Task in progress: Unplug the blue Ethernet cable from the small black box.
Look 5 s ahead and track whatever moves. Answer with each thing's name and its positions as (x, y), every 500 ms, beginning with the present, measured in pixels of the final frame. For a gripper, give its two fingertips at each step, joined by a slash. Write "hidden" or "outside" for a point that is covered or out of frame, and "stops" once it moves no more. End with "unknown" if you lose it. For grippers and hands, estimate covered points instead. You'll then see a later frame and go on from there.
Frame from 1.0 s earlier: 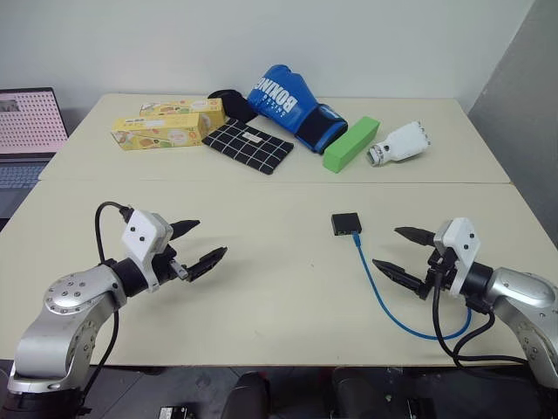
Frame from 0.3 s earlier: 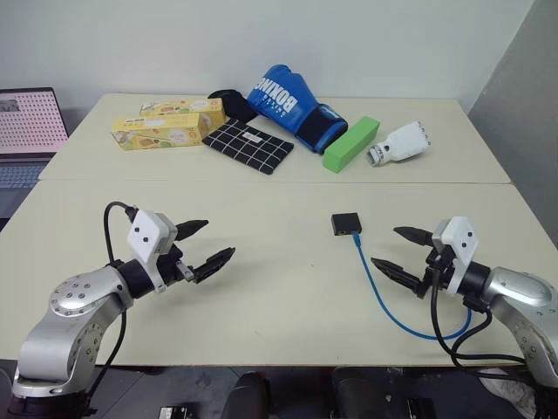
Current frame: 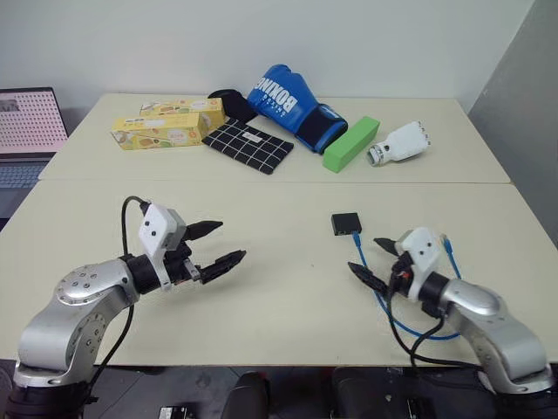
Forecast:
small black box: (346, 224) (346, 224) (344, 225) (282, 238) (260, 259) (260, 242) (261, 240) (262, 244) (273, 244) stops
blue Ethernet cable: (417, 299) (417, 299) (418, 299) (398, 274) (386, 265) (384, 260) (384, 258) (385, 262) (392, 263) stops
left gripper: (223, 223)/(247, 252) (256, 237)/(267, 279) (255, 240)/(268, 280) (248, 230)/(261, 255) (257, 232)/(266, 250) (260, 234)/(268, 249) (260, 239)/(264, 246) (262, 244)/(266, 250) (272, 241)/(276, 253) (271, 242)/(274, 254) (270, 243)/(273, 257)
right gripper: (373, 239)/(348, 263) (361, 236)/(336, 245) (358, 234)/(351, 237) (302, 228)/(300, 235) (275, 239)/(276, 248) (276, 223)/(278, 233) (276, 220)/(278, 230) (281, 226)/(287, 251) (296, 212)/(292, 240) (292, 223)/(288, 245) (291, 229)/(287, 247)

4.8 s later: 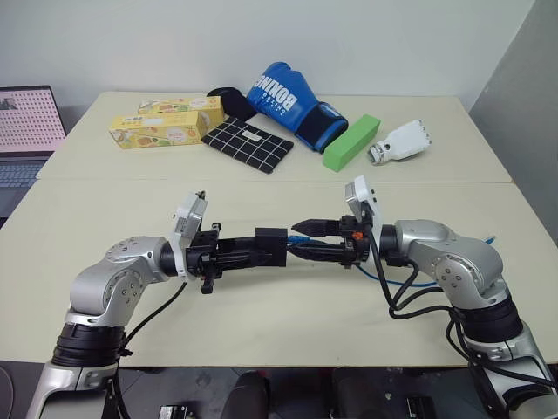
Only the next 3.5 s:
small black box: (271, 247) (269, 250) (269, 252) (259, 253) (249, 254) (214, 225) (184, 211) (180, 219)
blue Ethernet cable: (393, 263) (393, 264) (393, 265) (411, 263) (429, 260) stops
left gripper: (270, 242)/(273, 256) (269, 245)/(272, 258) (268, 248)/(271, 260) (258, 250)/(262, 261) (248, 251)/(252, 261) (210, 225)/(219, 232) (178, 211)/(193, 216) (169, 217)/(196, 221)
right gripper: (290, 228)/(286, 248) (292, 231)/(289, 246) (292, 241)/(289, 249) (327, 217)/(324, 223) (363, 193)/(359, 197) (330, 200)/(322, 220) (304, 200)/(294, 231) (302, 201)/(291, 231)

